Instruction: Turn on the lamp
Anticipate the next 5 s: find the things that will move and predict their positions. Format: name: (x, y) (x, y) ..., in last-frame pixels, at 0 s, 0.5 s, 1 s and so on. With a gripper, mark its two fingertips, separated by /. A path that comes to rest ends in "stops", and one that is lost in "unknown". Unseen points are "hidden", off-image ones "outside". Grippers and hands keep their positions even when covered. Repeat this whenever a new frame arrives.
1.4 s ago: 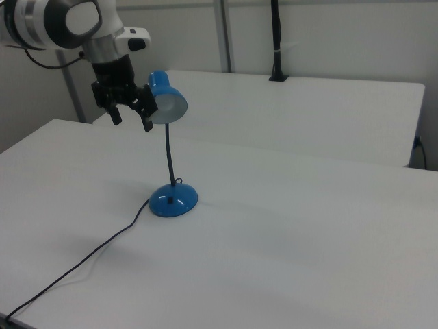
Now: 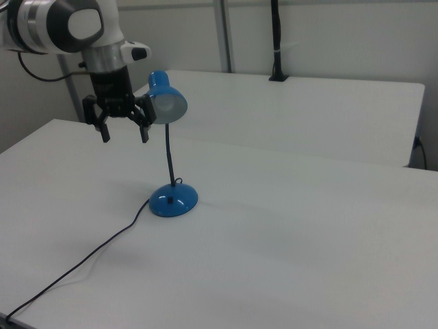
gripper: (146, 140)/(111, 140) (143, 166)/(107, 166) (145, 198)/(125, 198) (148, 197)/(148, 197) (160, 193)/(160, 193) (168, 198)/(167, 198) (171, 199)/(171, 199) (174, 198)/(173, 198) (178, 195)/(178, 195) (178, 196)/(178, 196) (178, 191)/(178, 191)

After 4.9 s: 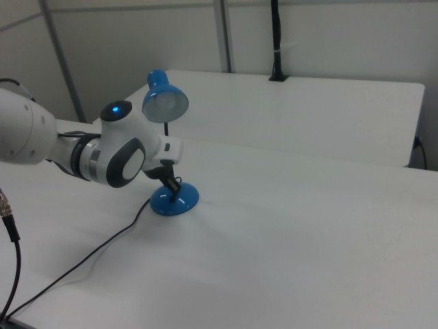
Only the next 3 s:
gripper: (178, 192)/(178, 192) (177, 191)/(177, 191) (176, 193)/(176, 193) (176, 193)/(176, 193) (176, 194)/(176, 193) (156, 204)/(156, 204) (119, 193)/(114, 192)

